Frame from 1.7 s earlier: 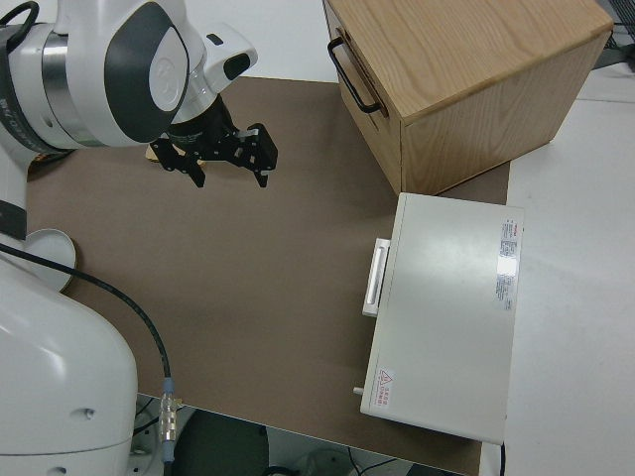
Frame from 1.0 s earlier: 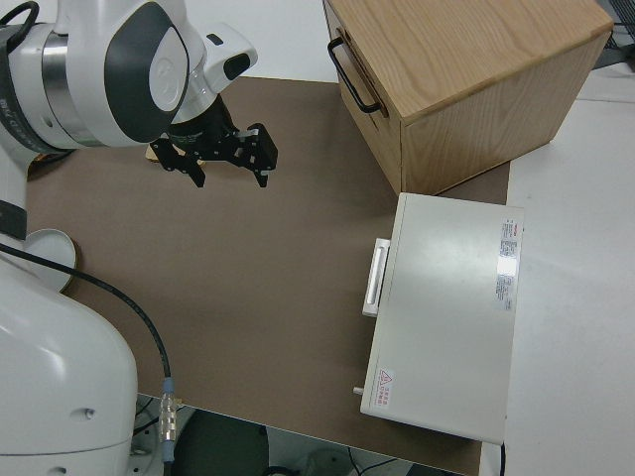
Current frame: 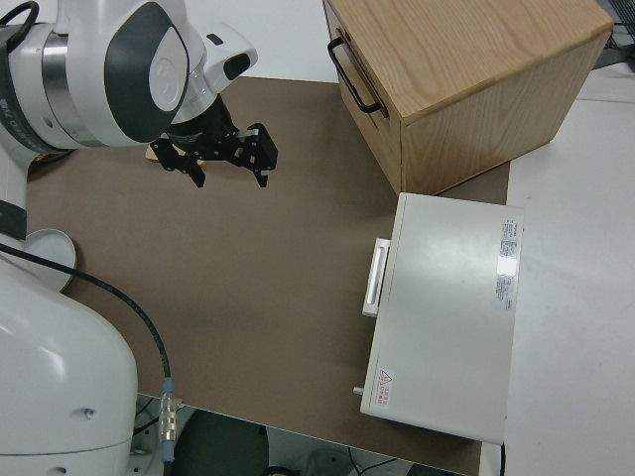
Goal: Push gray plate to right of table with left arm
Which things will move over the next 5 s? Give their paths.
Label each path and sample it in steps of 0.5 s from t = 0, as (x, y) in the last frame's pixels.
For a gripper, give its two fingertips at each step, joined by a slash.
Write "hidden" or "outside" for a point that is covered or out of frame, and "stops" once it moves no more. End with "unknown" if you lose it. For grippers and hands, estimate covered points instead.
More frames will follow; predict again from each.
gray plate: (42, 264) (42, 264) (42, 264) (42, 264) (42, 264) (42, 264) (42, 263) (44, 262) (45, 261) (60, 262) (83, 264)
left gripper: outside outside outside outside outside outside (24, 257)/(12, 261) (23, 257)/(14, 260) (21, 257)/(16, 259) (34, 259)/(30, 262) (56, 263)/(51, 266)

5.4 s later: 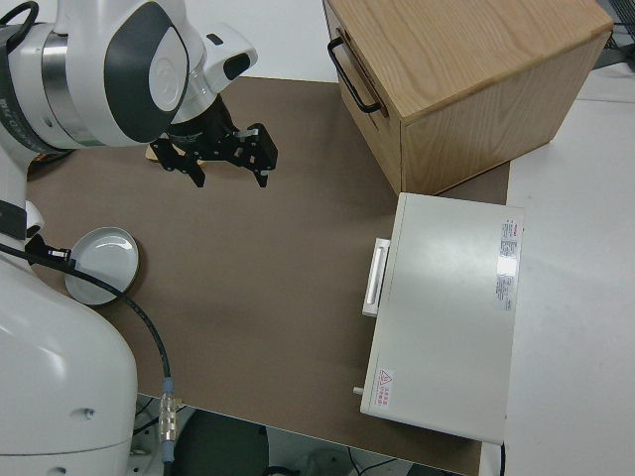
gray plate: (101, 266) (128, 272) (152, 276) (174, 279) (196, 283) (201, 284) stops
left gripper: (73, 267)/(68, 270) (99, 272)/(94, 274) (121, 277)/(116, 279) (142, 282)/(137, 283) (163, 287)/(158, 287) (167, 286)/(153, 286) (164, 283)/(139, 284) (162, 280)/(124, 281) (123, 253)/(84, 254) outside outside

